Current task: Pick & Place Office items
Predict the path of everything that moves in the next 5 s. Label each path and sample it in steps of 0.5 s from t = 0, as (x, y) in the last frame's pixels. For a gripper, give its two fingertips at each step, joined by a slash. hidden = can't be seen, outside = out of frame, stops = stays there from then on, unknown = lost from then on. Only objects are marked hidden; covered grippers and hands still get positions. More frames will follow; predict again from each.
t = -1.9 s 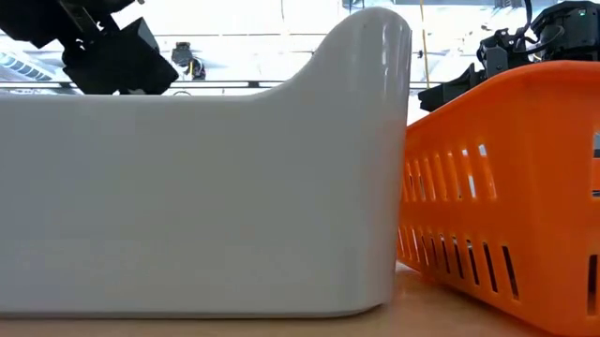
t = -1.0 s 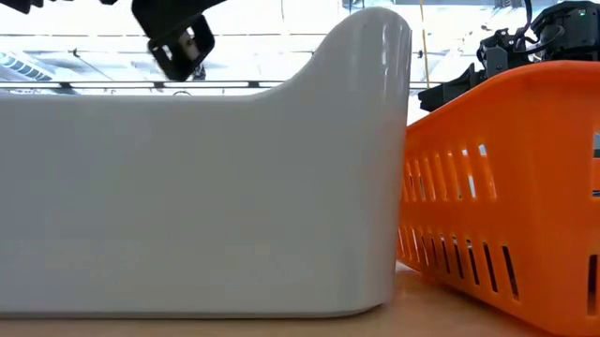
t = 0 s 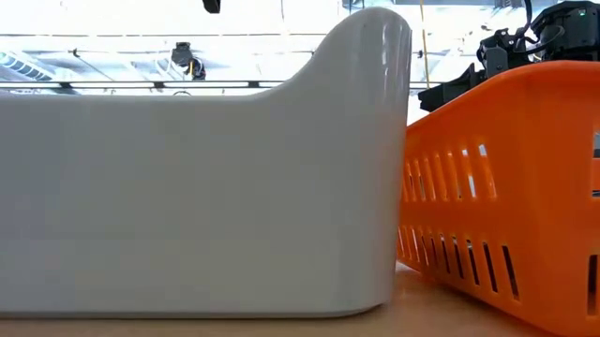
left gripper: outside (268, 28)/(275, 21) (255, 114)/(262, 112) (240, 142)/(252, 142) (224, 170)/(242, 173) (211, 192)/(232, 197) (206, 195)/(224, 199) (207, 195)/(219, 199) (208, 195)/(215, 199) (206, 199)/(213, 203) (203, 202)/(210, 206)

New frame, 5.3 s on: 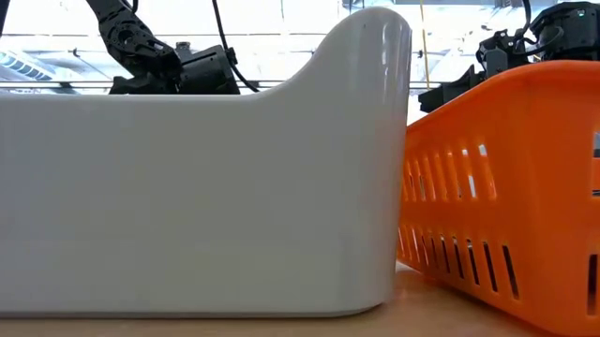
left gripper: (201, 204)/(208, 208) (199, 205)/(206, 209) (199, 202)/(208, 207) (199, 200)/(211, 204) (201, 178)/(215, 182) (203, 133)/(220, 136) (191, 131)/(215, 135) (186, 177)/(212, 183) (176, 202)/(203, 208) (179, 213)/(203, 218) (183, 216)/(203, 221)

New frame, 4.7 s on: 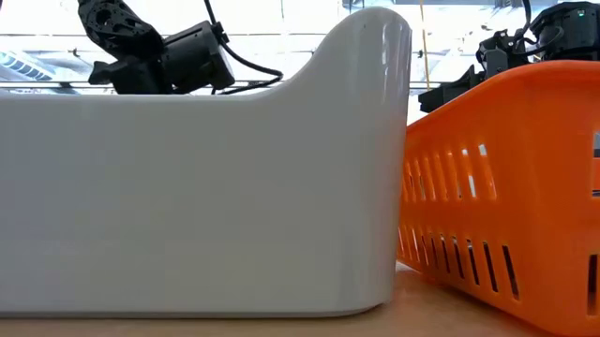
purple USB charger: hidden hidden hidden hidden (178, 2) (116, 25) (55, 49) hidden hidden hidden hidden
left gripper: (182, 215)/(204, 220) (184, 216)/(202, 221) (186, 195)/(204, 199) (182, 97)/(183, 100) (178, 0)/(161, 0) (118, 22)/(91, 19) (57, 44)/(21, 37) (94, 42)/(62, 37) (155, 35)/(130, 33) (218, 8)/(203, 8) (259, 18)/(254, 5)

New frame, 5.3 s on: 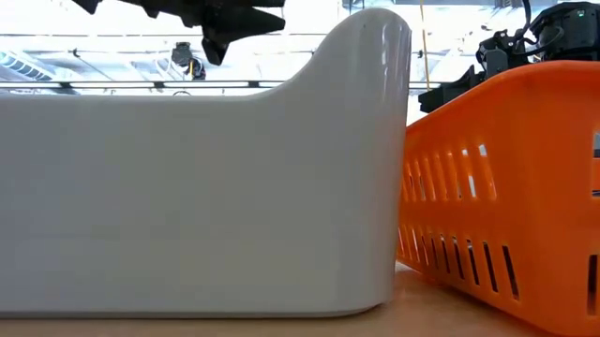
left gripper: (284, 24)/(284, 3) (288, 47)/(290, 31) (284, 68)/(290, 59) (271, 93)/(279, 91) (260, 132)/(273, 134) (253, 166)/(269, 169) (250, 183)/(267, 186) (251, 191)/(267, 194) (249, 187)/(266, 190) (250, 191)/(267, 194) (252, 197)/(267, 199)

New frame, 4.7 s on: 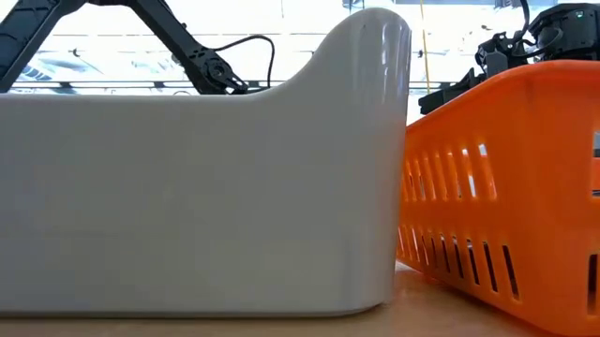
green USB charger: hidden hidden hidden hidden hidden hidden (273, 72) hidden (62, 0) (45, 26) (40, 32)
left gripper: (251, 197)/(268, 199) (253, 197)/(266, 199) (254, 196)/(265, 199) (254, 195)/(265, 198) (255, 191)/(266, 194) (255, 154)/(264, 157) (272, 66)/(262, 70) outside (66, 0)/(34, 0) (47, 22)/(7, 9) (41, 28)/(0, 11)

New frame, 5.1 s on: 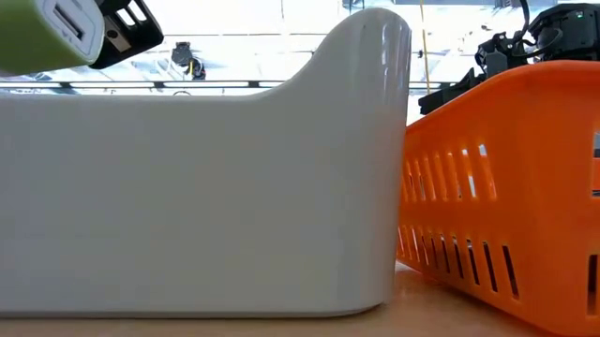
left gripper: (41, 28)/(0, 11) (56, 66)/(0, 23) outside outside outside (219, 80)/(215, 68) (197, 103)/(192, 96) (174, 126)/(169, 124) (173, 134)/(167, 131) stops
right gripper: (418, 101)/(421, 111) (418, 101)/(421, 111) (418, 101)/(421, 111) (418, 101)/(421, 111) (418, 101)/(421, 111) (408, 103)/(411, 113) (381, 109)/(385, 119) (354, 114)/(360, 124) (341, 164)/(353, 169) (337, 190)/(352, 194) (337, 186)/(351, 189)

